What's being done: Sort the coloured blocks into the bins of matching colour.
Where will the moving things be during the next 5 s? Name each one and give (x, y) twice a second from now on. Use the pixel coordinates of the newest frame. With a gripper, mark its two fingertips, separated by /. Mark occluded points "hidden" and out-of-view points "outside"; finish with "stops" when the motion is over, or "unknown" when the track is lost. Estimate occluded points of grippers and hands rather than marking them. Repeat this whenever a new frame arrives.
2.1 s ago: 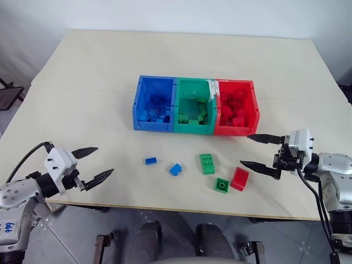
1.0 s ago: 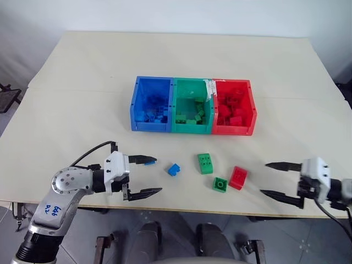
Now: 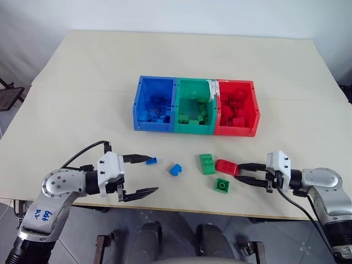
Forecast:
red block: (227, 167) (249, 95) (229, 106) (229, 106) (229, 106) (229, 106) (229, 106) (229, 106) hidden (229, 106) (229, 106)
square green block: (222, 185) (222, 185) (222, 185) (222, 185) (222, 185) (222, 185) (222, 178) (218, 142) (188, 107) (187, 110) (186, 111)
left gripper: (152, 158)/(159, 188) (149, 152)/(157, 180) (150, 153)/(159, 180) (153, 151)/(160, 179) (151, 153)/(157, 181) (142, 163)/(151, 191) (143, 158)/(153, 186) (134, 153)/(147, 176) (122, 148)/(139, 169) (148, 144)/(159, 170) (162, 145)/(168, 173)
right gripper: (238, 166)/(234, 177) (261, 100)/(252, 110) (259, 100)/(243, 120) (265, 127)/(254, 151) (254, 152)/(250, 180) (218, 170)/(224, 199) (218, 171)/(219, 190) (222, 134)/(214, 146) (198, 87)/(188, 103) (247, 122)/(238, 144) (268, 142)/(259, 167)

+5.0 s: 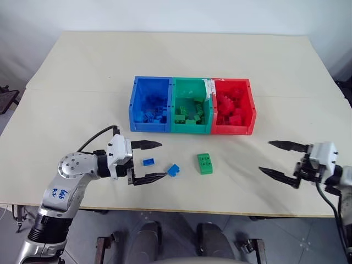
long green block: (207, 164) (207, 163) (208, 158) (200, 134) (196, 110) stops
chunky blue block: (175, 170) (175, 170) (175, 170) (175, 170) (175, 170) (175, 170) (176, 170) (176, 169) (177, 169) (169, 140) (155, 96)
left gripper: (162, 145)/(168, 173) (142, 149)/(152, 175) (140, 147)/(150, 174) (139, 145)/(150, 172) (129, 145)/(143, 170) (113, 152)/(125, 175) (124, 153)/(133, 177) (147, 158)/(155, 176) (170, 163)/(176, 175) (166, 136)/(172, 145) (152, 92)/(159, 100)
right gripper: (268, 142)/(259, 167) (210, 150)/(201, 170) (212, 153)/(201, 164) (208, 125)/(198, 136) (213, 99)/(202, 115) (242, 124)/(237, 152) (242, 139)/(240, 169) (246, 141)/(243, 171) (250, 144)/(245, 173) (254, 138)/(246, 166) (258, 127)/(245, 153)

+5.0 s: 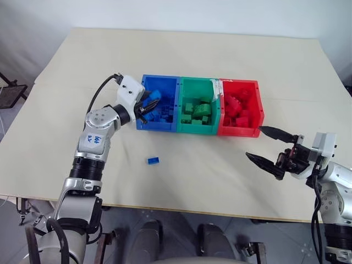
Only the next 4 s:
chunky blue block: (155, 96) (155, 109) stops
narrow blue block: (151, 161) (151, 161) (151, 161) (151, 161) (151, 161) (150, 160) (149, 141) (148, 121) (148, 106)
left gripper: (152, 92)/(159, 100) (141, 113)/(156, 137) (121, 148)/(131, 174) (126, 154)/(135, 179) (146, 148)/(154, 167) (157, 156)/(160, 163) (145, 142)/(152, 155) (133, 129)/(144, 148) (117, 134)/(130, 158)
right gripper: (258, 127)/(245, 153) (251, 128)/(240, 155) (244, 137)/(238, 166) (239, 144)/(236, 172) (231, 143)/(227, 173) (232, 150)/(225, 178) (235, 143)/(227, 171) (238, 135)/(229, 164) (240, 133)/(231, 160)

